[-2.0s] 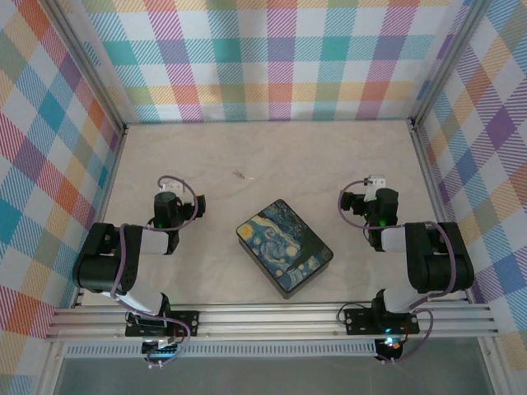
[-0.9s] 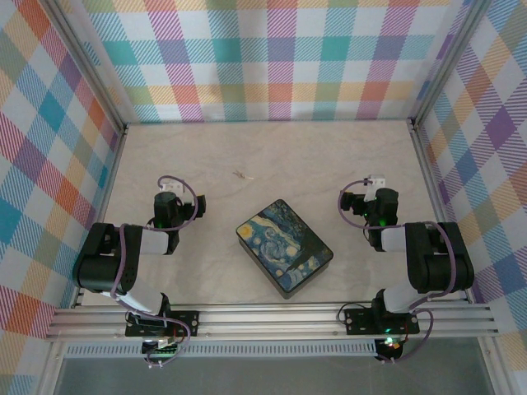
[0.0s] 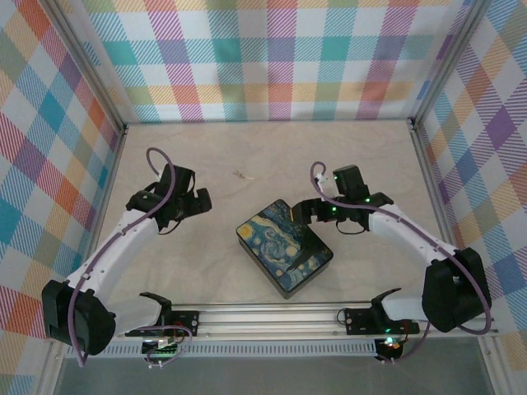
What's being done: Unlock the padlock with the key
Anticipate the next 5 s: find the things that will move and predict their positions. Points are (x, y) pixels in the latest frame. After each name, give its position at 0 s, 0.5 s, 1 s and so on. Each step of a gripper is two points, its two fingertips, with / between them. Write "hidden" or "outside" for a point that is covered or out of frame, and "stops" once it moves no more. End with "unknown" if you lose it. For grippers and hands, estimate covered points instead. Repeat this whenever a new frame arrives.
Starry Night tin box: (284, 248) (281, 247) (310, 217) (313, 225) (315, 233) (312, 218) (313, 202) (320, 186) (310, 178) (294, 176) (294, 176)
small metal padlock: hidden hidden hidden hidden hidden hidden (329, 228) (319, 212) (310, 203) (295, 202) (291, 202)
robot's left gripper: (172, 209)/(203, 201) (177, 213)/(208, 206) (219, 219)/(247, 218) (231, 216)/(258, 213) (233, 216)/(260, 213) (263, 241)/(286, 236) (276, 223)/(295, 213) (273, 187)/(293, 180) (260, 175)/(280, 168) (237, 170)/(256, 163) (229, 174)/(240, 166)
robot's right gripper: (293, 214)/(313, 210) (292, 228)/(304, 226) (330, 209)/(343, 216) (340, 221)/(357, 234) (325, 244)/(344, 254) (313, 231)/(328, 241) (310, 219)/(330, 226) (344, 194)/(369, 202) (327, 178)/(345, 183) (311, 175)/(329, 180) (316, 165)/(331, 168)

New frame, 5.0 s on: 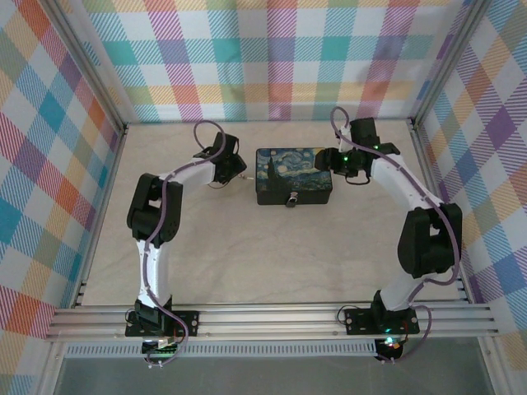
small keys on a ring: (242, 175) (242, 175) hidden hidden hidden hidden hidden hidden hidden hidden (279, 184)
robot's left gripper: (229, 174)/(240, 166) (237, 176)/(244, 170) (241, 175)/(244, 172) (239, 177)/(245, 172) (244, 178)/(249, 174) (244, 177)/(246, 176) (244, 175)/(244, 175) (249, 159)/(250, 159) (272, 177)/(272, 177) (276, 182)/(276, 182) (278, 183)/(278, 183)
robot's right gripper: (316, 165)/(331, 168) (303, 174)/(317, 175) (300, 179)/(313, 180) (301, 185)/(314, 186) (302, 187)/(315, 188) (303, 187)/(315, 188) (290, 202)/(303, 202) (278, 196)/(288, 199) (282, 191)/(291, 188) (281, 194)/(290, 188) (279, 190)/(285, 186)

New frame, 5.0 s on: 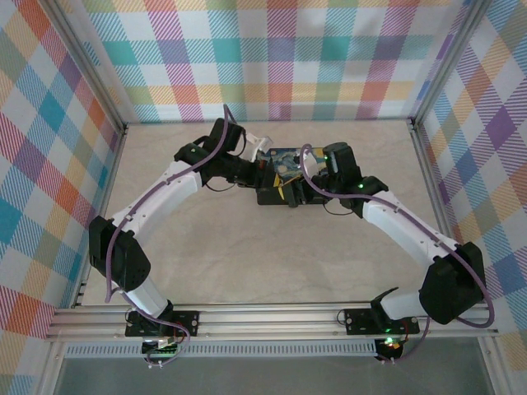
small keys on a ring: (279, 184) (280, 187) (282, 190) (280, 191) (278, 193) (277, 192) (276, 190) (276, 193) (277, 198) (278, 201) (278, 203)
robot's left gripper: (278, 183)/(278, 183) (280, 183)/(280, 183) (271, 182)/(283, 180) (271, 194)/(275, 192) (274, 194)/(278, 191) (273, 194)/(277, 192) (275, 193)/(275, 193) (272, 198)/(272, 197) (272, 202)/(272, 202) (274, 204)/(274, 204) (276, 205)/(276, 205)
robot's right gripper: (279, 190)/(285, 186) (280, 191)/(281, 190) (283, 199)/(283, 199) (280, 195)/(281, 195) (279, 191)/(280, 191) (277, 189)/(278, 189) (277, 186)/(277, 187) (282, 190)/(286, 195) (285, 193)/(293, 195) (281, 195)/(287, 194) (277, 200)/(281, 198)

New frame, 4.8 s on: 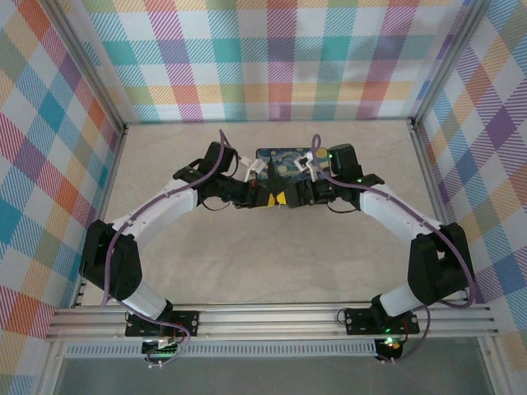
robot's left gripper: (274, 204)/(274, 204) (276, 205)/(276, 205) (276, 206)/(277, 206) (277, 207)/(277, 207) (275, 206)/(279, 205) (270, 196)/(278, 194) (270, 196)/(276, 193) (269, 196)/(275, 195) (274, 197)/(276, 197) (273, 194)/(273, 194) (281, 192)/(281, 192)
robot's right gripper: (278, 199)/(283, 198) (278, 199)/(283, 197) (282, 195)/(285, 193) (283, 197)/(284, 196) (284, 201)/(284, 201) (286, 198)/(286, 198) (283, 194)/(283, 194) (281, 192)/(282, 192) (278, 191)/(278, 191) (288, 188)/(291, 194) (292, 177)/(297, 187)

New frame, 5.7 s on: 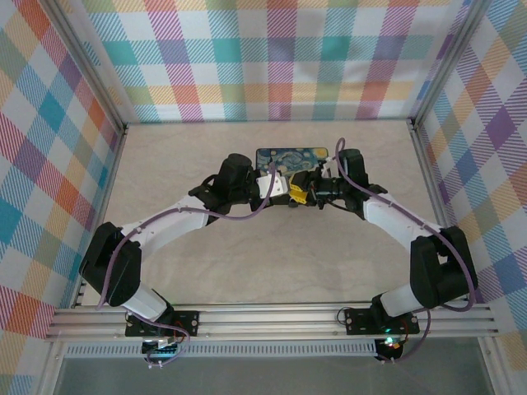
small keys on a ring: (289, 196) (290, 195) (291, 194) (291, 191) (291, 186) (289, 180) (286, 179) (285, 182) (285, 199) (284, 215) (284, 222)
robot's left gripper: (282, 188)/(282, 188) (281, 188)/(281, 188) (283, 189)/(283, 189) (282, 189)/(283, 189) (269, 179)/(274, 186) (278, 178)/(284, 175) (281, 183)/(286, 180) (282, 184)/(284, 182) (281, 183)/(282, 183) (278, 195)/(278, 195) (246, 201)/(250, 199)
robot's right gripper: (287, 185)/(290, 192) (286, 183)/(289, 191) (286, 183)/(288, 188) (286, 185)/(287, 186) (294, 182)/(294, 183) (293, 175)/(293, 175) (288, 173)/(288, 174) (286, 174)/(287, 175) (284, 175)/(285, 176) (300, 180)/(305, 187) (286, 214)/(294, 217)

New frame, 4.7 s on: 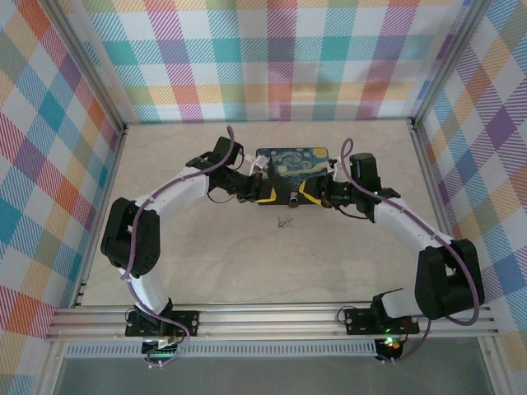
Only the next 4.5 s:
small keys on a ring: (284, 222) (284, 222) (283, 224) (281, 226) (278, 219) (273, 208) (266, 196) (264, 188) stops
robot's left gripper: (274, 198)/(274, 197) (241, 190)/(246, 188) (237, 188)/(242, 186) (236, 187)/(241, 185) (246, 194)/(250, 193) (259, 194)/(264, 190) (262, 191)/(267, 179) (267, 190)/(271, 177) stops
robot's right gripper: (300, 189)/(305, 194) (279, 221)/(288, 225) (276, 221)/(286, 225) (282, 225)/(285, 226) (283, 221)/(283, 222) (275, 204)/(276, 204) (267, 193)/(267, 193) (264, 187)/(264, 187) (264, 186)/(265, 186) (267, 182)/(267, 182)

